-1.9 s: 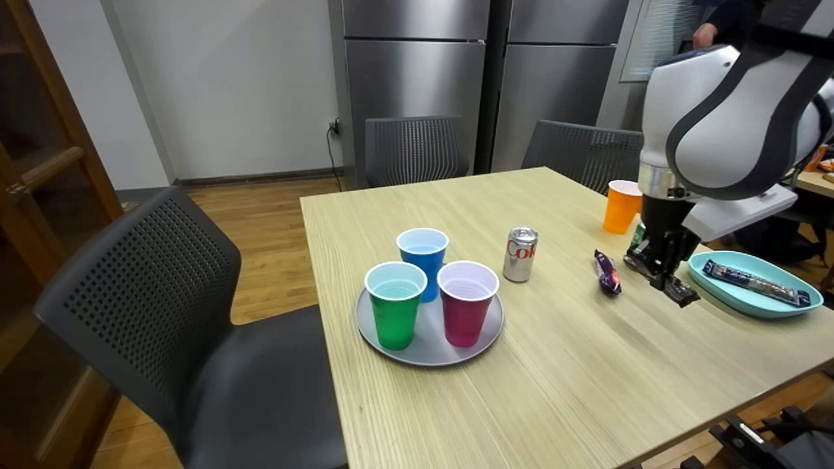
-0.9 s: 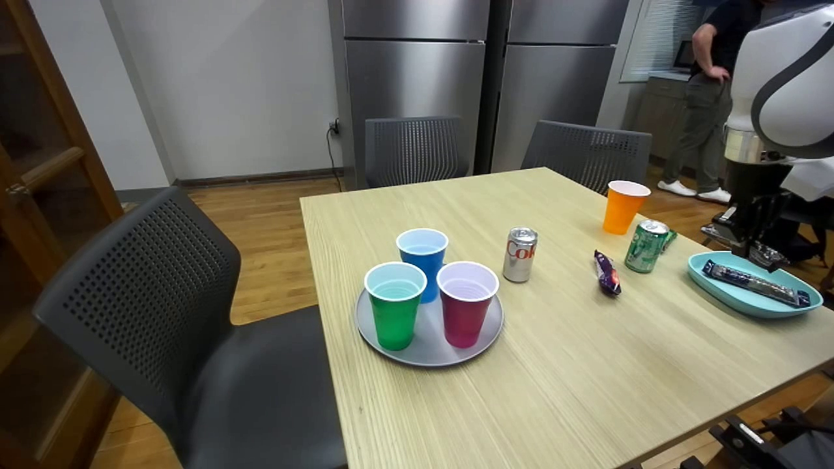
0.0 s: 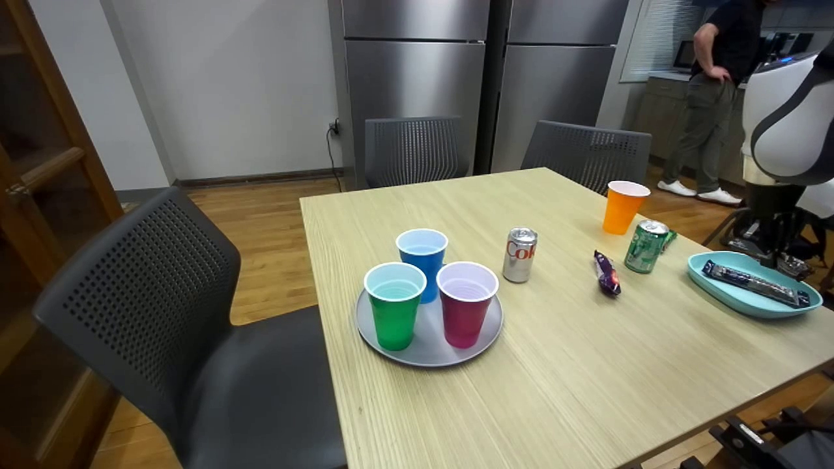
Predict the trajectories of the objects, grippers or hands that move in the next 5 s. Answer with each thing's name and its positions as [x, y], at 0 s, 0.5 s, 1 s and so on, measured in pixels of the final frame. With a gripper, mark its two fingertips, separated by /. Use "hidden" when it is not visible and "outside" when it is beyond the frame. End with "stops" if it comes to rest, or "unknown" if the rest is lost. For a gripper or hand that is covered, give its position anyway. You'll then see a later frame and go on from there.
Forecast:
black snack bar: [769, 257] [739, 268] [726, 281] stops
gripper: [775, 262]/[770, 265] [742, 272]/[737, 276] [737, 264]/[721, 276] [740, 244]/[710, 265] [741, 240]/[710, 261] [741, 241]/[710, 261] [740, 242]/[708, 261] [741, 233]/[705, 248] [739, 222]/[700, 230] [724, 222]/[685, 225] [711, 228]/[672, 229]

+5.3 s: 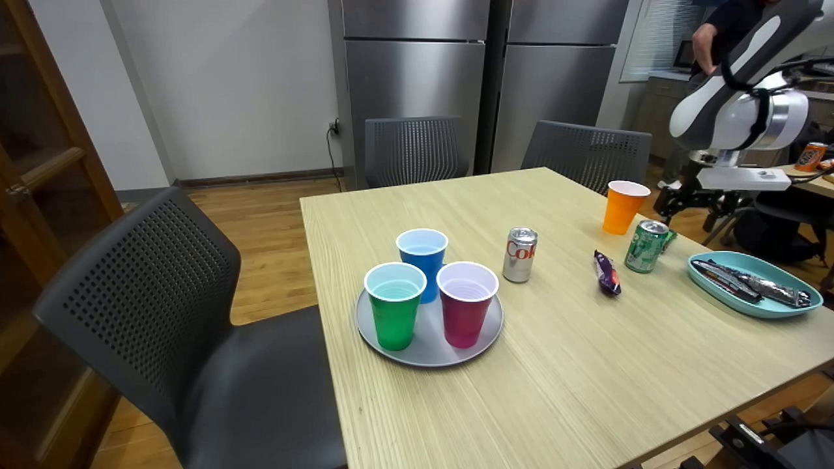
green snack bar: [663, 240] [663, 240] [663, 240] [663, 240] [663, 240] [663, 240] [666, 240] [670, 240] [675, 235] [686, 224] [704, 231]
gripper: [705, 230]/[665, 231] [698, 234]/[659, 233] [696, 239]/[656, 236] [693, 242]/[652, 238] [692, 243]/[651, 238] [691, 244]/[651, 239] [686, 245]/[654, 241] [678, 246]/[661, 244] [682, 241]/[665, 239] [697, 230]/[680, 228] [716, 235]/[700, 236]

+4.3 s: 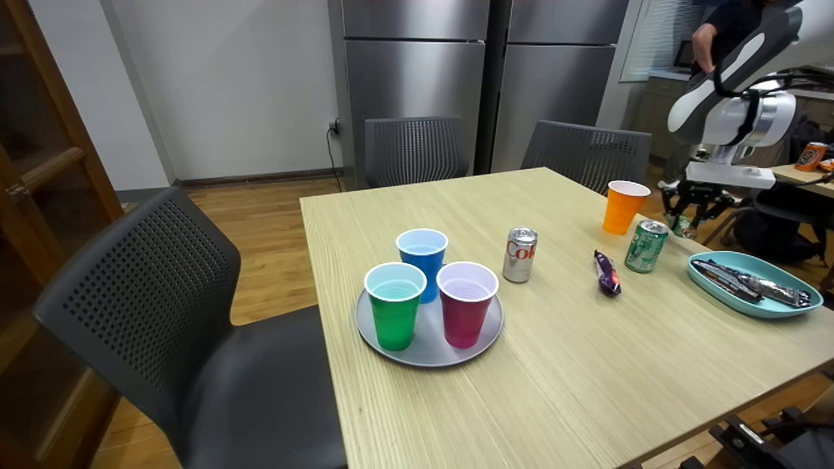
green snack bar: [680, 223] [696, 228] [720, 237] [744, 245] [753, 249] [752, 255] [747, 267] stops
gripper: [691, 232]/[674, 230] [710, 232]/[693, 232] [731, 241]/[715, 243] [756, 247]/[742, 252] [766, 252]/[755, 259] [764, 253]/[756, 260] [770, 245]/[754, 261] [774, 232]/[754, 250] [770, 227]/[747, 243] [755, 237]/[730, 248] [717, 250]/[685, 255]

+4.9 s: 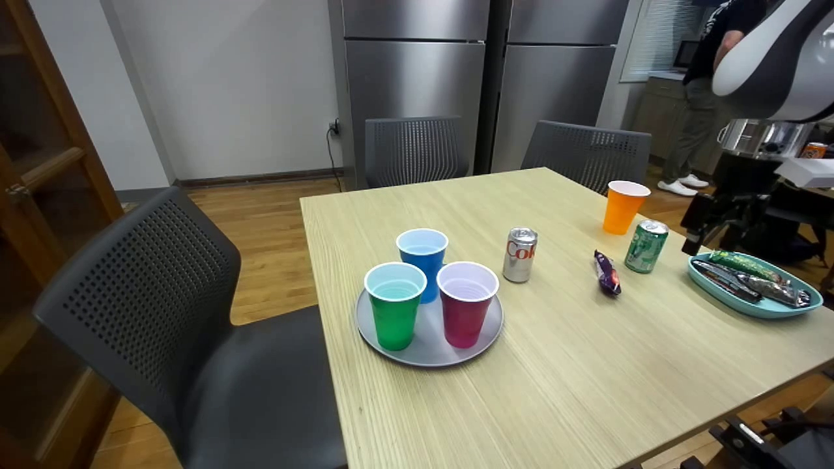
purple snack bar: [607, 274] [607, 274] [607, 274] [607, 274] [607, 274] [609, 274] [613, 272] [620, 269] [649, 261] [660, 256] [679, 245]
gripper: [723, 249]/[692, 255] [682, 251]/[642, 251] [652, 256]/[606, 252] [644, 265]/[598, 260] [640, 271]/[594, 265] [624, 273]/[598, 270] [613, 273]/[605, 272] [622, 268]/[614, 268] [652, 259]/[645, 260] [661, 254]/[655, 257] [680, 243]/[675, 247]

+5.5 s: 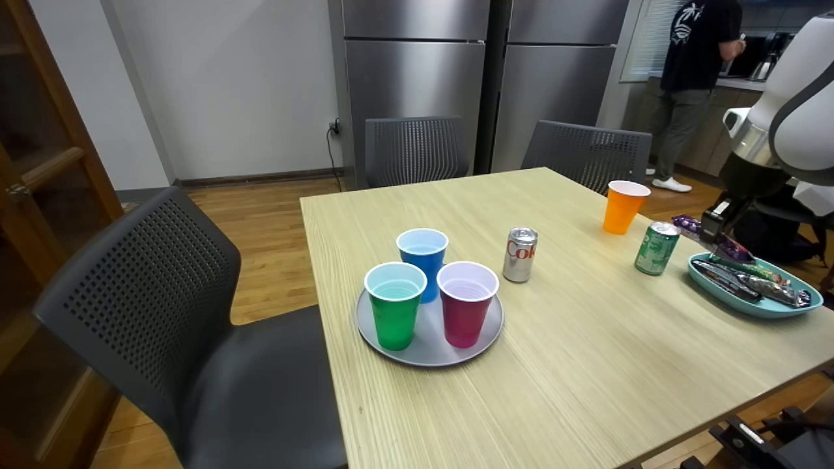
purple snack bar: [713, 238] [744, 232] [748, 231] [737, 245] [734, 261] [727, 273] [725, 277] stops
gripper: [712, 236]/[707, 240] [743, 228]/[738, 232] [747, 223]/[741, 227] [736, 241]/[730, 245] [736, 258]/[730, 262] [738, 263]/[730, 270] [749, 248]/[723, 266] [762, 227]/[728, 245] [740, 207]/[700, 216] [715, 183]/[672, 181] [699, 174]/[657, 167]

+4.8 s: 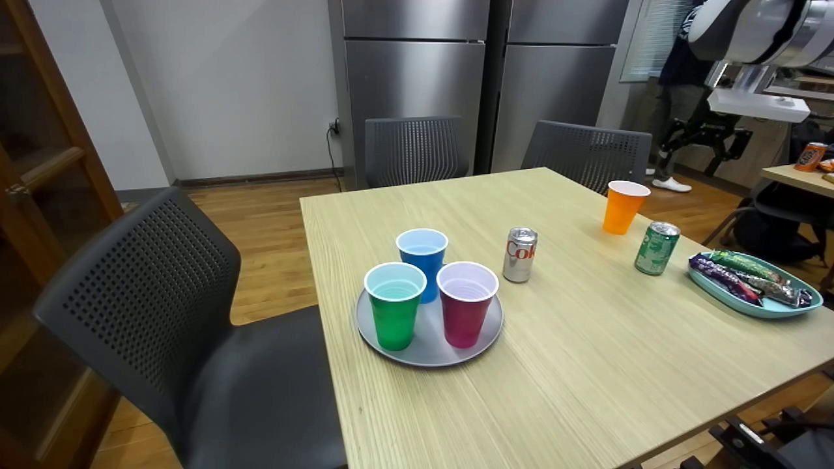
gripper: [706, 175]/[664, 169] [686, 177]/[646, 170] [674, 187]/[635, 179] [665, 194]/[627, 185] [662, 197]/[625, 189] [663, 200]/[626, 192] [663, 200]/[626, 192] [664, 201]/[626, 193] [666, 208]/[628, 199] [660, 208]/[635, 202] [650, 209]/[647, 208]

